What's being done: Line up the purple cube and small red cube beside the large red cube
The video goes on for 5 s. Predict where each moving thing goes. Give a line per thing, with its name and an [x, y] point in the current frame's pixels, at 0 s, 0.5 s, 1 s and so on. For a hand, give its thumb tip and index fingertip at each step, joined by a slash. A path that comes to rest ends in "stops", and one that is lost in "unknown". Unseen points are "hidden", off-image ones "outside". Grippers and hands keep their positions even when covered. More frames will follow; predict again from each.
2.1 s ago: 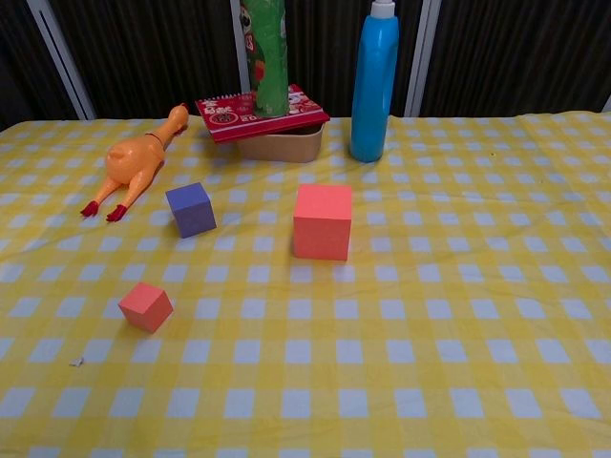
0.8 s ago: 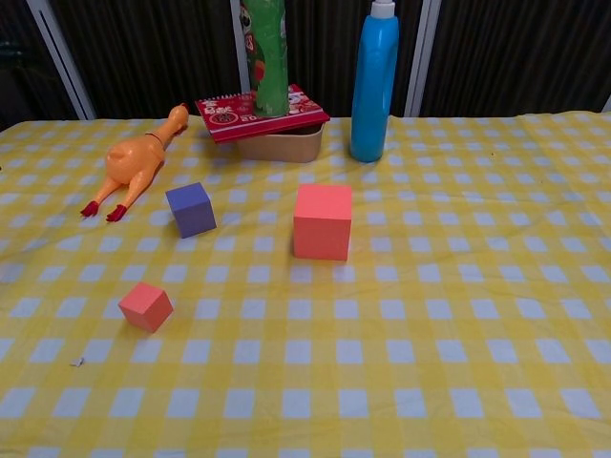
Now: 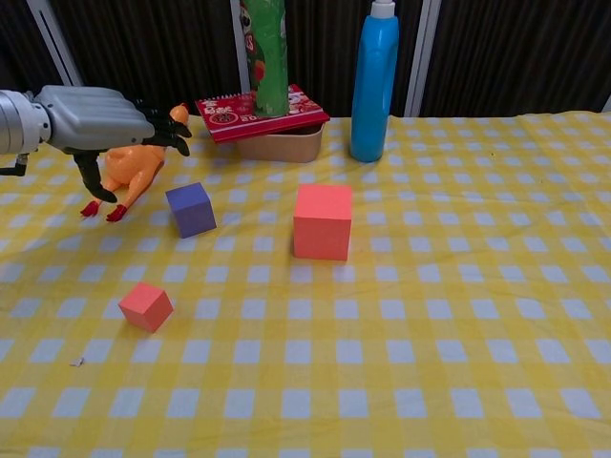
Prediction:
purple cube: [191, 210] [191, 210] [183, 210] [198, 188] [211, 190] [249, 211] [259, 215] [269, 219] [275, 221] [281, 222] [283, 222]
grey five-fingered robot hand: [115, 200]/[187, 154] [152, 211]/[217, 174] [163, 216]/[197, 192] [181, 198]/[207, 163] [196, 202]/[212, 163] [239, 222]/[250, 183] [250, 227]/[260, 188] [259, 230]/[270, 191] [264, 233]/[275, 194] [267, 235]/[276, 195] [234, 214]/[254, 170]

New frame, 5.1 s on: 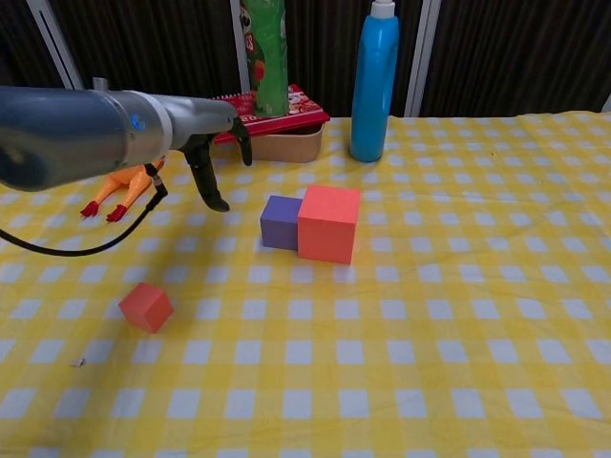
small red cube: [146, 307] [146, 307] [146, 307] [148, 308] [147, 280] [164, 228] [217, 207] [234, 212] [246, 216] [253, 221] [255, 222]
grey five-fingered robot hand: [226, 209]/[248, 164] [133, 242]/[170, 196] [103, 312]/[148, 267] [118, 323]/[154, 284] [128, 289]/[151, 259] [148, 237]/[166, 208] [204, 214]/[217, 188] [223, 219]/[234, 193] [237, 222]/[246, 198] [244, 230]/[254, 203] [234, 229]/[247, 201]

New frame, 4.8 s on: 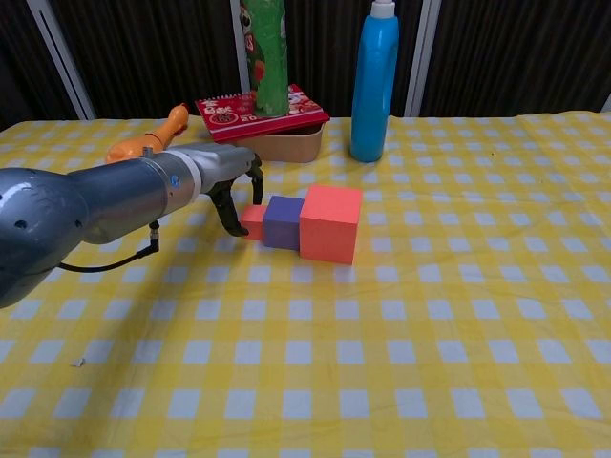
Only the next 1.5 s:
grey five-fingered robot hand: [246, 233]/[257, 204] [215, 222]/[233, 196] [214, 233]/[233, 212] [228, 238]/[246, 216]

